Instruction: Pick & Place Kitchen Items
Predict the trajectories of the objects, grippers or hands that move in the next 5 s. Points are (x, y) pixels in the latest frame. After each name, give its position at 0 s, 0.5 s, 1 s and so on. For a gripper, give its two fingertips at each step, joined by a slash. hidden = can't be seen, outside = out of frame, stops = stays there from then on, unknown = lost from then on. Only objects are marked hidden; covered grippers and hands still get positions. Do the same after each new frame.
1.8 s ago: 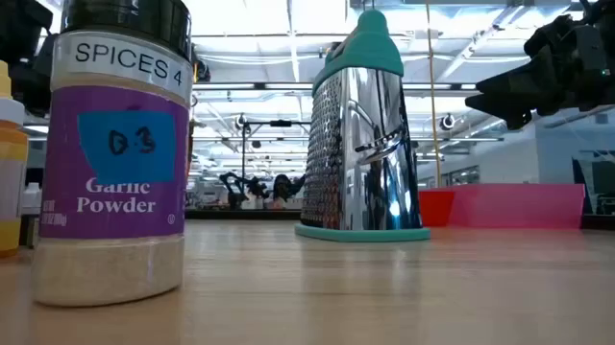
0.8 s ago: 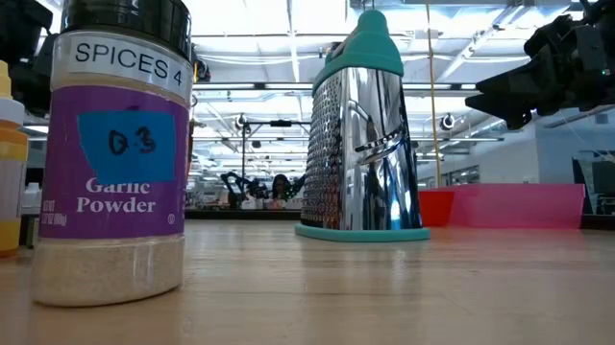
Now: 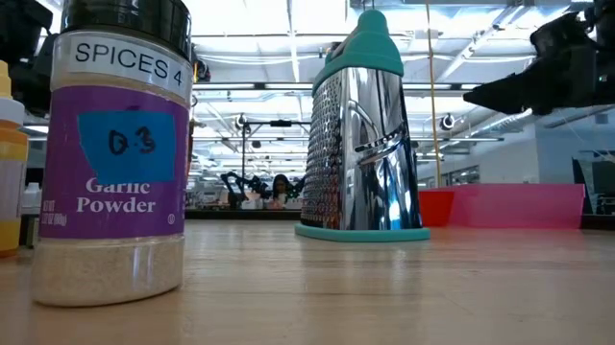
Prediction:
robot's left gripper: (160, 109)/(156, 100) (161, 114)/(163, 109) (163, 100)/(165, 94) (165, 72)/(162, 64) (161, 88)/(158, 84) (176, 85)/(171, 84) (154, 100)/(163, 90) (102, 139)/(133, 130) (127, 140)/(126, 133) (146, 132)/(103, 133) (140, 159)/(86, 161)
robot's right gripper: (475, 92)/(466, 96) (475, 91)/(466, 93) (474, 87)/(466, 97) (474, 75)/(466, 87) (474, 74)/(466, 89) (473, 79)/(465, 93) (471, 83)/(464, 97) (471, 75)/(464, 89) stops

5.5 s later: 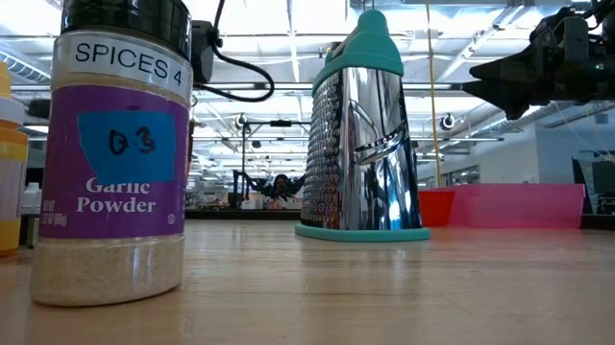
small red spice tin: hidden hidden hidden hidden (222, 63) (247, 51) (264, 43) (267, 44) (271, 45) (277, 42) (283, 37)
robot's left gripper: (137, 181)/(82, 181) (127, 192)/(94, 193) (117, 183)/(87, 185) (183, 107)/(168, 109) (228, 59)/(219, 60) (252, 53)/(245, 54) (275, 38)/(269, 39) (279, 38)/(273, 38) (275, 39)/(269, 39) (277, 38)/(271, 38) (285, 28)/(279, 28)
robot's right gripper: (471, 77)/(464, 91) (471, 77)/(464, 91) (471, 77)/(464, 90) (471, 77)/(464, 92) (450, 64)/(446, 78) (399, 34)/(398, 46) (346, 13)/(347, 25) (306, 25)/(310, 34) (299, 20)/(304, 27) (294, 19)/(303, 28) (282, 33)/(293, 41)

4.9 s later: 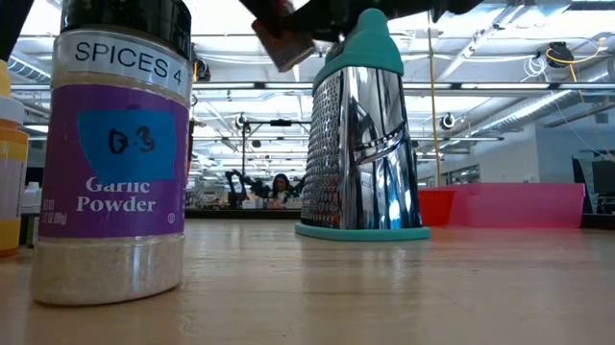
robot's left gripper: (285, 29)/(279, 29) (285, 28)/(279, 28) (277, 27)/(273, 33) outside (227, 9)/(228, 0) (226, 53)/(231, 47) (237, 63)/(244, 56) stops
robot's right gripper: (283, 29)/(295, 38) (285, 39)/(292, 45) (293, 43)/(299, 48) (330, 24)/(336, 28) (373, 60)/(381, 63) (392, 116)/(402, 119) (389, 162)/(400, 164) (394, 182)/(406, 183) (393, 181)/(408, 182) (390, 179)/(410, 181) (384, 144)/(402, 146)

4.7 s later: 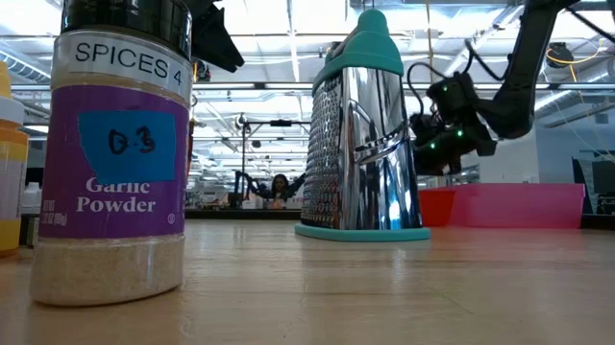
orange taco seasoning packet: (177, 169) (177, 169) (177, 169) (177, 169) (177, 169) (177, 169) (177, 169) (203, 131) (235, 85) (267, 38) (299, 38)
robot's left gripper: (236, 64)/(244, 57) (226, 74)/(232, 69) (194, 84)/(186, 66) (174, 81)/(165, 62) (165, 120)/(156, 114) (161, 152)/(152, 153) (158, 153)/(157, 153) (161, 111)/(161, 111) (231, 10)/(231, 10) (272, 22)/(272, 22) (307, 16)/(307, 16)
robot's right gripper: (386, 167)/(405, 169) (386, 128)/(403, 131) (384, 105)/(399, 110) (377, 92)/(390, 98) (373, 78)/(384, 86) (373, 77)/(384, 85) (373, 78)/(384, 86) (373, 78)/(384, 86) (370, 55)/(378, 67) (364, 14)/(368, 33) (330, 20)/(338, 34)

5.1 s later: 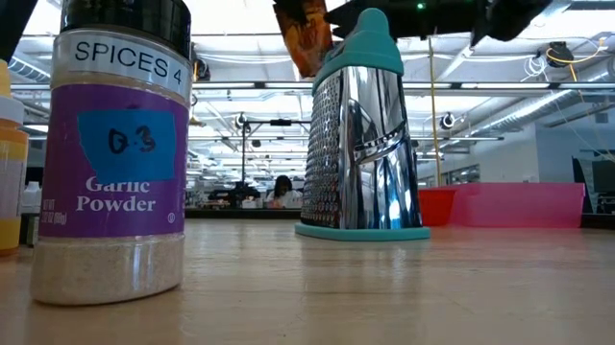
orange taco seasoning packet: (305, 35) (304, 37) (306, 40) (309, 43) (315, 57) hidden hidden hidden hidden hidden hidden
robot's left gripper: (306, 15)/(306, 15) (304, 17)/(304, 17) (301, 18)/(301, 18) (283, 24)/(283, 24) (248, 11)/(249, 10) (223, 26)/(226, 24) (218, 69)/(221, 68) (224, 97)/(228, 97) (230, 95)/(234, 94) stops
robot's right gripper: (324, 19)/(332, 32) (317, 23)/(320, 28) (319, 30)/(319, 30) (322, 33)/(322, 33) (326, 49)/(326, 49) (360, 77)/(360, 77) (381, 110)/(381, 110) (380, 145)/(380, 145) (382, 163)/(382, 163) (383, 169)/(383, 169) (384, 176)/(386, 176)

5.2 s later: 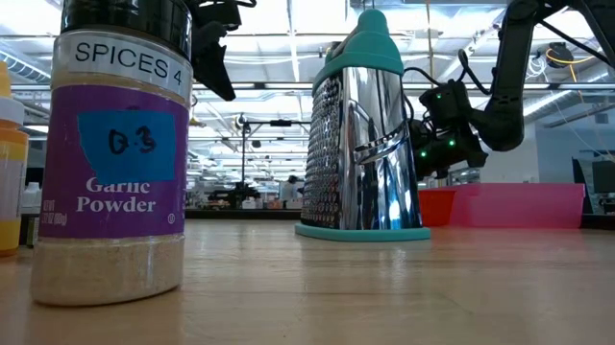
robot's left gripper: (231, 93)/(235, 92) (228, 96)/(232, 94) (197, 102)/(194, 96) (153, 135)/(145, 129) (120, 160)/(108, 150) (115, 181)/(104, 174) (114, 199)/(103, 192) (122, 198)/(111, 191) (117, 217)/(109, 214) (114, 213)/(110, 211) (182, 117)/(179, 115)
robot's right gripper: (382, 176)/(386, 176) (373, 149)/(379, 150) (379, 105)/(384, 107) (379, 82)/(383, 85) (379, 79)/(382, 82) (379, 79)/(382, 82) (379, 79)/(382, 82) (379, 79)/(382, 82) (379, 80)/(382, 83) (379, 80)/(382, 83) (380, 61)/(383, 65)

